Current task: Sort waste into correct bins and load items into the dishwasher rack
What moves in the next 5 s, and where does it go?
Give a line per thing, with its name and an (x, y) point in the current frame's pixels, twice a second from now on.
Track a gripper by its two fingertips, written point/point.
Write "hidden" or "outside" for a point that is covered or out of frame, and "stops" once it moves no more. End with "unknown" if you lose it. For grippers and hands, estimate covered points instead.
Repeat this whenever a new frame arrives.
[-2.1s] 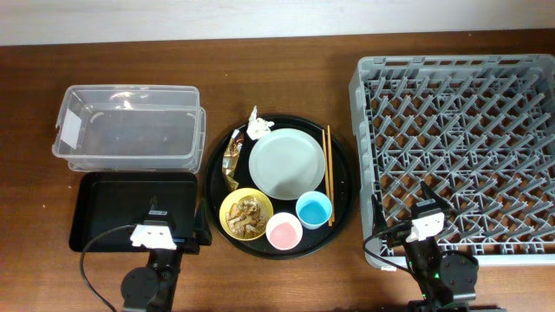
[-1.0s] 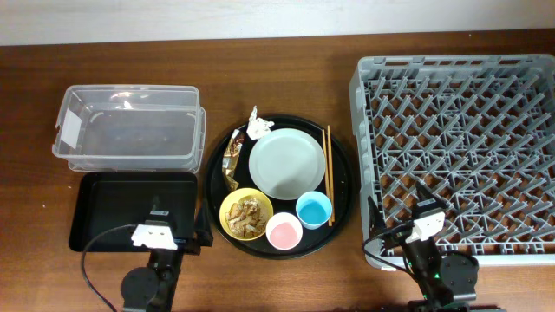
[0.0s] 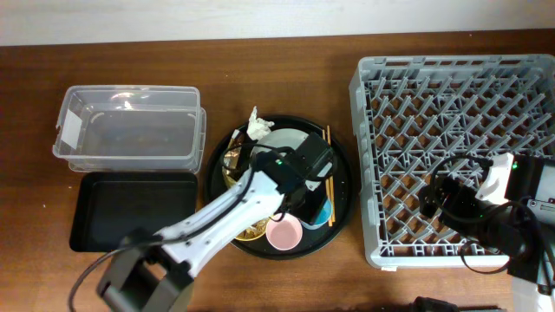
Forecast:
blue cup: (314, 210) (321, 159) (317, 168) (487, 202) (470, 207) hidden hidden hidden (470, 207) stops
pink cup: (284, 231) (284, 231) (284, 231) (284, 231) (284, 231) (285, 224) (295, 189) (387, 189) (531, 199) hidden hidden
pale grey plate: (287, 164) (287, 164) (287, 164) (287, 164) (287, 164) (287, 164) (287, 164) (287, 164) (287, 164) (322, 153) (411, 126)
yellow bowl: (246, 214) (246, 214) (246, 214) (246, 214) (246, 214) hidden (246, 214) (246, 214) (246, 214) (247, 218) (250, 228)
food scraps: (246, 217) (246, 217) (246, 217) (246, 217) (246, 217) hidden (246, 217) (246, 217) (246, 217) (247, 221) (250, 230)
robot's left gripper: (296, 198)/(318, 209) (297, 144)/(297, 144) (305, 154)/(308, 158) (274, 138)/(293, 149) (203, 165)/(251, 169) (266, 221)/(273, 222) (274, 160)/(274, 160) (276, 148)/(286, 167) (275, 150)/(286, 168) (165, 194)/(216, 189) (162, 197)/(213, 192)
robot's right gripper: (421, 191)/(463, 214) (375, 201)/(386, 179) (311, 193)/(312, 168) (477, 195)/(497, 216) (377, 191)/(420, 188) (379, 181)/(427, 189) (308, 201)/(322, 166) (449, 159)/(471, 172) (522, 155)/(530, 197) (301, 185)/(332, 188) (324, 167)/(324, 167)

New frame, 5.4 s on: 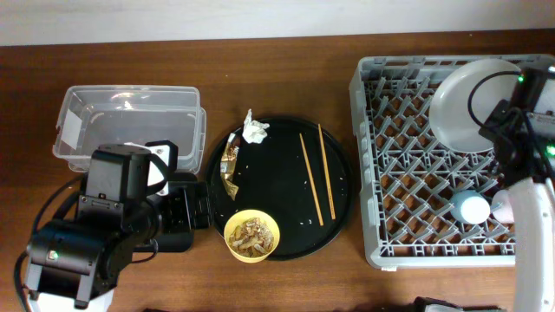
pale grey plate: (476, 106) (465, 110) (457, 112) stops
wooden chopstick: (311, 179) (311, 179) (311, 179) (328, 141) hidden hidden (380, 163) stops
wooden chopstick: (327, 172) (327, 172) (327, 172) (327, 172) (327, 172) (357, 165) (379, 160) stops
robot's left gripper: (162, 197)/(213, 192) (162, 197)/(213, 192) (162, 198)/(213, 192) (162, 197)/(213, 192) (162, 197)/(213, 192) (162, 197)/(213, 192) (162, 197)/(213, 191) (162, 197)/(213, 192) (162, 197)/(213, 192) (199, 164)/(245, 159) (273, 221)/(292, 220)
robot's right gripper: (522, 121)/(522, 121) (503, 97)/(505, 97) (301, 197)/(323, 192) (322, 162)/(323, 162) (331, 159)/(349, 156) (335, 163)/(336, 163) (383, 139)/(415, 137) (369, 182)/(416, 171) (374, 200)/(419, 185) stops

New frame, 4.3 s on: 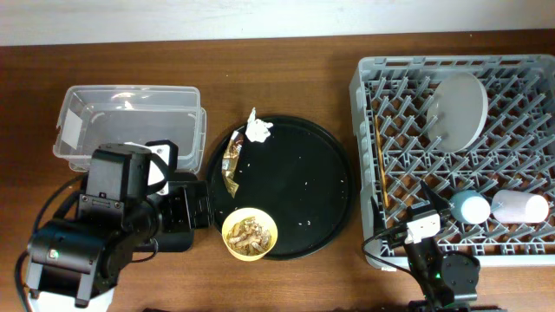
yellow bowl: (250, 234) (250, 234) (243, 226) (258, 216) (261, 206) (216, 202) (171, 197) (157, 192) (183, 163) (291, 127) (381, 126)
food scraps: (249, 236) (249, 236) hidden hidden hidden hidden (149, 227) (151, 226) (152, 222) (152, 218) (152, 218)
crumpled white tissue: (258, 127) (258, 127) (264, 127) (264, 127) (262, 127) (256, 130) (249, 133) stops
robot's left gripper: (162, 197)/(213, 192) (275, 211)/(299, 209) (271, 222)/(271, 222) (290, 199)/(295, 200) (291, 201)/(305, 205) (271, 170)/(271, 170) (162, 178)/(162, 178) (141, 181)/(141, 181) (159, 187)/(159, 187) (328, 82)/(328, 82) (384, 121)/(386, 120)

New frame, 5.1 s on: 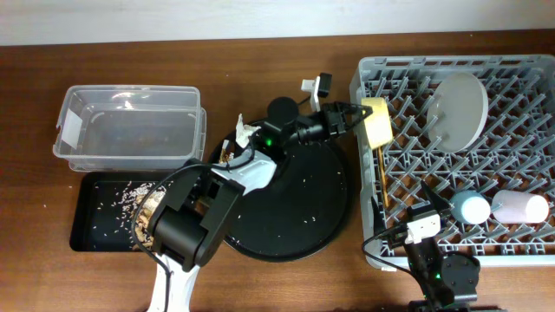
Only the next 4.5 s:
gold wrapper: (227, 172) (227, 172) (227, 172) hidden (160, 136) (156, 135) stops
crumpled white tissue: (247, 133) (247, 133) (247, 133) (247, 133) hidden (138, 144) stops
robot's left gripper: (366, 113)/(374, 108) (267, 118)/(296, 100) (220, 174)/(247, 175) (170, 121)/(177, 119) (232, 130)/(250, 134) (165, 104)/(166, 104) (92, 157)/(155, 146) (97, 179)/(162, 179) (155, 196)/(201, 200) (155, 196)/(201, 200)

